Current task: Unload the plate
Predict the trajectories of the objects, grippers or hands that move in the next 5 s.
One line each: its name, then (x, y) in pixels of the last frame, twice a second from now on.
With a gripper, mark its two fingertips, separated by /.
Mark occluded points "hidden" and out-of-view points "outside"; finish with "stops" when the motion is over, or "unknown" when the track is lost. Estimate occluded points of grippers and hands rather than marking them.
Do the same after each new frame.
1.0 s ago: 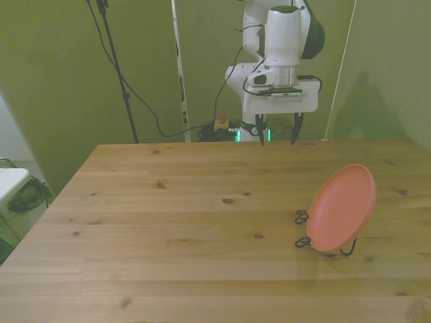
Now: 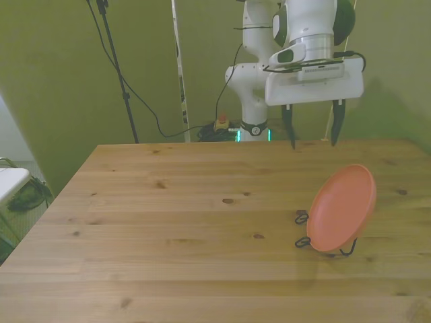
orange plate: (341, 208) (341, 208) (341, 208) (341, 208) (341, 208) (341, 208) (342, 192) (342, 165) (343, 138) (339, 148) (309, 167)
gripper: (296, 146)/(333, 143) (314, 152)/(354, 140) (333, 170)/(372, 152) (349, 179)/(388, 160) (351, 180)/(384, 163) (354, 180)/(376, 169) (362, 177)/(364, 176) (364, 163)/(364, 163) (367, 107)/(367, 107) (370, 125)/(370, 125) (339, 156)/(339, 156)

